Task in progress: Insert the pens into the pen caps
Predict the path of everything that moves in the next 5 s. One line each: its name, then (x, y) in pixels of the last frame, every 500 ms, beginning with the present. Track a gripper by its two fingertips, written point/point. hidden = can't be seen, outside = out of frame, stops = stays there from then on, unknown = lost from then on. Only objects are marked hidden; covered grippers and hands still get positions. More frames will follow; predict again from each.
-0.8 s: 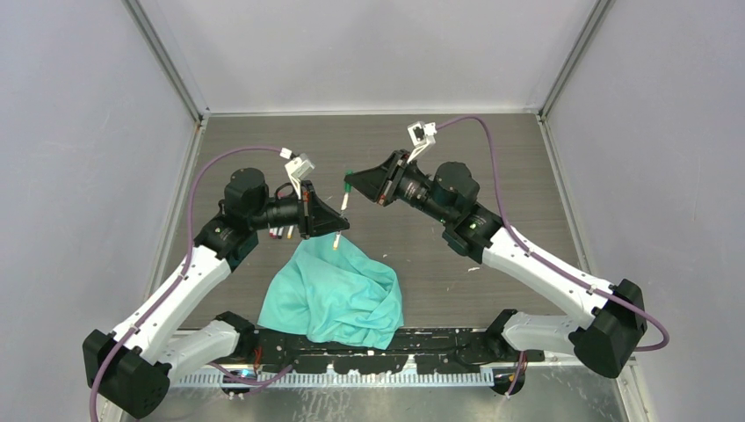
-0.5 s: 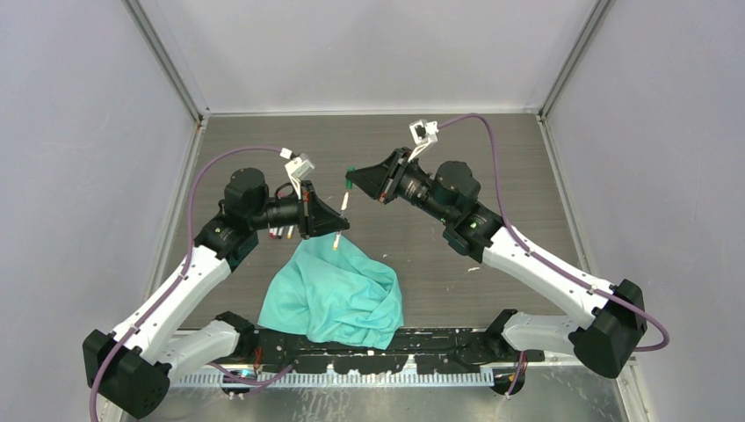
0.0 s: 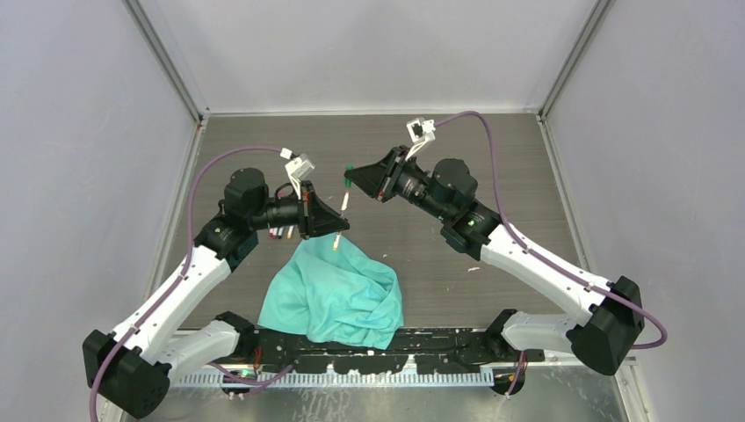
white marker pen: (341, 220) (341, 220) (341, 220) (340, 223) (339, 226) (340, 229) (342, 239) (341, 248) (339, 258) (335, 267) (333, 274)
green pen cap: (348, 177) (348, 178) (347, 180) (346, 187) (345, 195) (345, 203) (349, 216) (348, 226) (346, 236) (342, 245) (339, 251)
robot's left gripper: (348, 222)/(348, 223) (348, 222)/(348, 223) (348, 222)/(348, 223) (346, 222)/(346, 223) (344, 230)/(344, 230) (347, 230)/(347, 231) (350, 239)/(351, 240) (349, 241)/(350, 242) (346, 256)/(347, 257) (342, 267)/(342, 268) (341, 271)/(341, 271)
robot's right gripper: (346, 172)/(350, 171) (346, 173)/(349, 172) (345, 174)/(349, 173) (342, 183)/(345, 182) (341, 202)/(344, 201) (344, 213)/(363, 201) (343, 206)/(352, 197) (342, 212)/(343, 209) (341, 231)/(342, 228) (335, 243)/(336, 240) (333, 248)/(334, 245)

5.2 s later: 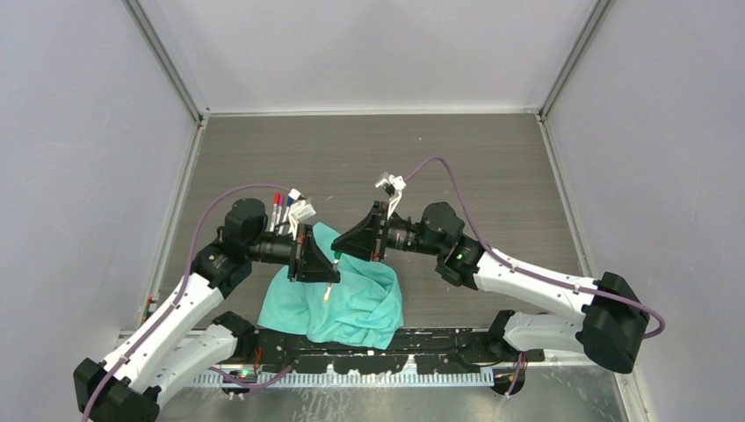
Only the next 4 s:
white marker pen: (333, 276) (326, 257) (318, 231) (310, 206) (305, 204) (306, 214) stops
green pen cap: (338, 253) (332, 234) (325, 210) (318, 185) (312, 185) (313, 195) (317, 202) stops
robot's left gripper: (340, 272)/(340, 273) (339, 245)/(339, 246) (320, 218)/(321, 218) (310, 206)/(312, 206) (306, 209)/(307, 209) (299, 213)/(310, 214) (290, 200)/(318, 201) (227, 216)/(254, 198) (217, 236)/(245, 219)
robot's right gripper: (331, 250)/(332, 248) (340, 256)/(353, 242) (392, 210)/(422, 205) (411, 227)/(442, 224) (416, 231)/(447, 225) (417, 232)/(447, 227) (417, 232)/(450, 227) (475, 203)/(507, 216) (491, 214)/(522, 229)

